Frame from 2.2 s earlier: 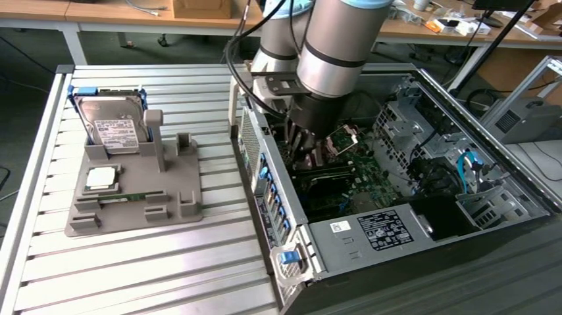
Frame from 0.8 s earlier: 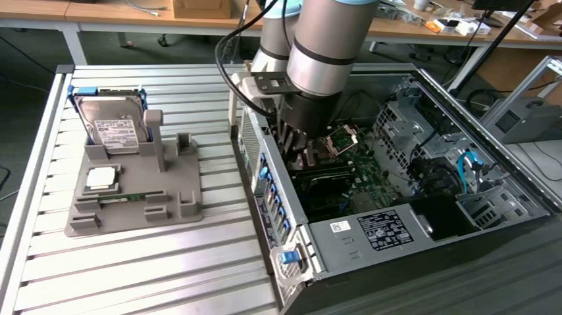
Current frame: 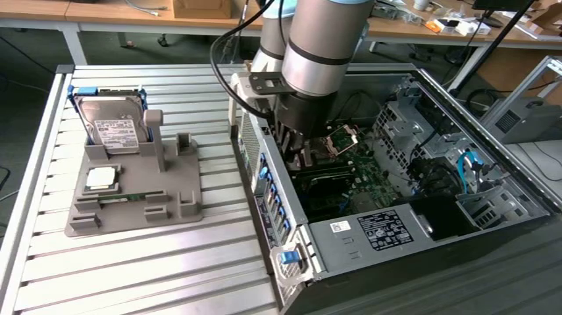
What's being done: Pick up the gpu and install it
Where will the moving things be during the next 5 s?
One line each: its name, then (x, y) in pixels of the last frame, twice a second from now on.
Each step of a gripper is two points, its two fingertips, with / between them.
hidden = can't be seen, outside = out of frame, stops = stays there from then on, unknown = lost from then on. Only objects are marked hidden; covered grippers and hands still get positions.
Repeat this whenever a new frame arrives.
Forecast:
gripper: (281, 173)/(281, 174) (280, 174)/(280, 174) (282, 174)/(282, 174) (284, 173)/(284, 174) (288, 173)/(289, 174) (291, 174)/(291, 174) (297, 174)/(297, 174) (300, 174)/(300, 174) (305, 174)/(305, 174) stops

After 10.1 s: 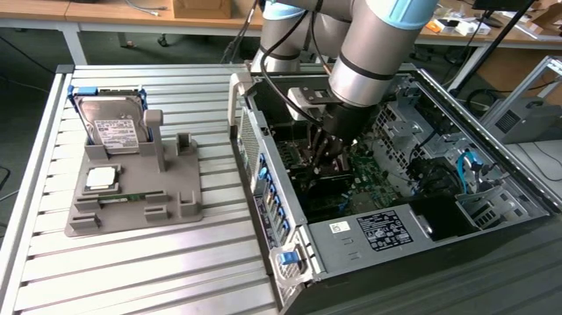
gripper: (312, 176)/(312, 176) (309, 179)/(309, 179) (305, 180)/(305, 180) (305, 182)/(305, 182) (305, 182)/(305, 183) (306, 180)/(306, 180) (308, 175)/(308, 176) (317, 174)/(317, 174) (327, 172)/(327, 173) (339, 171)/(339, 171) (348, 169)/(349, 170)

